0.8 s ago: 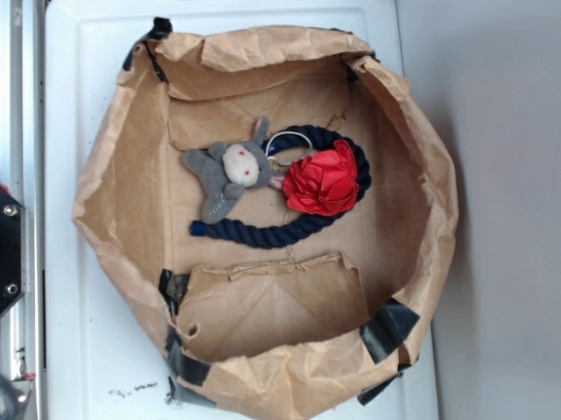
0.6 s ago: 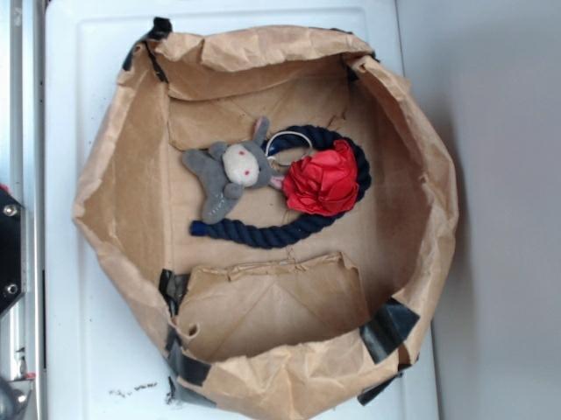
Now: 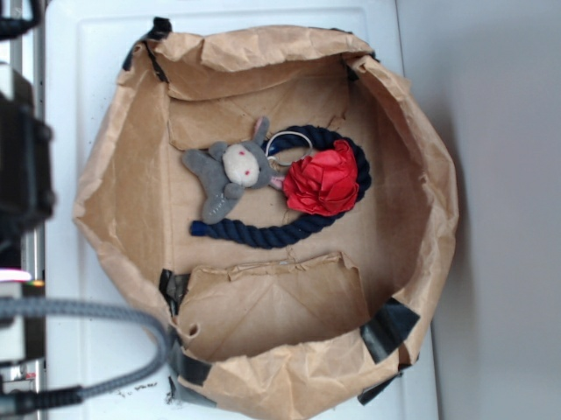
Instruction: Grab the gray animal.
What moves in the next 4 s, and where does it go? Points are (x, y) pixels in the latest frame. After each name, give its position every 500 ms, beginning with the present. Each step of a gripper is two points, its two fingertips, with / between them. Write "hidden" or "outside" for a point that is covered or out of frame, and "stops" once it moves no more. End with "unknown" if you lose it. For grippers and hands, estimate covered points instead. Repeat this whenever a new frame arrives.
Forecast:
gray plush animal: (228, 171) (228, 171) (228, 171) (228, 171) (228, 171) (228, 171) (228, 171) (228, 170) (169, 188)
black robot gripper: outside outside outside (230, 241)/(226, 87) (236, 234)/(233, 98) (245, 226)/(241, 110) (250, 213)/(246, 124) (252, 196)/(248, 140) (178, 213)/(176, 162)

